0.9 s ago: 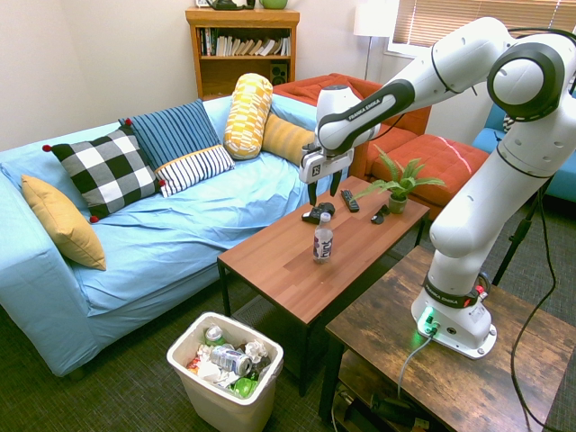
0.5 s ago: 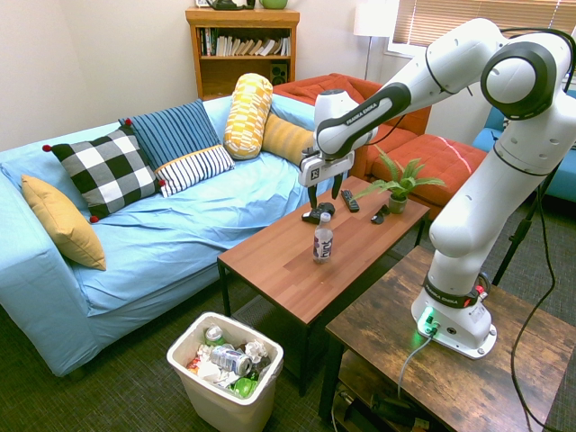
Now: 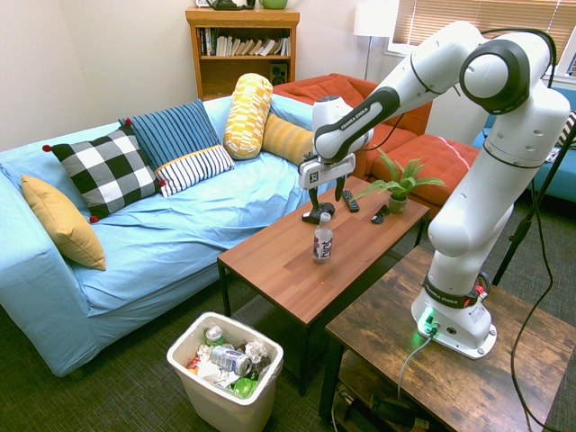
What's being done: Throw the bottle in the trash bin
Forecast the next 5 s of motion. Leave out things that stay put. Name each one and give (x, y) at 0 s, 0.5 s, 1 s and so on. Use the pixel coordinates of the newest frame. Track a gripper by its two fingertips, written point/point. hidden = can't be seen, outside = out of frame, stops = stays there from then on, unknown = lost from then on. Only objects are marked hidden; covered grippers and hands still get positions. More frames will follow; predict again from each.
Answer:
clear plastic water bottle: (323, 240) (323, 240) (323, 240) (323, 240) (323, 240) (322, 240) (307, 229) (248, 244) (220, 291) (213, 319) (209, 338)
robot gripper: (316, 210)/(337, 201) (316, 222)/(337, 214) (315, 226)/(336, 218) (314, 228)/(335, 221) (316, 229)/(333, 223) (318, 229)/(330, 225) (304, 219)/(314, 215) (246, 234)/(256, 228) (217, 284)/(227, 276) (210, 305)/(222, 295) (208, 314)/(222, 302)

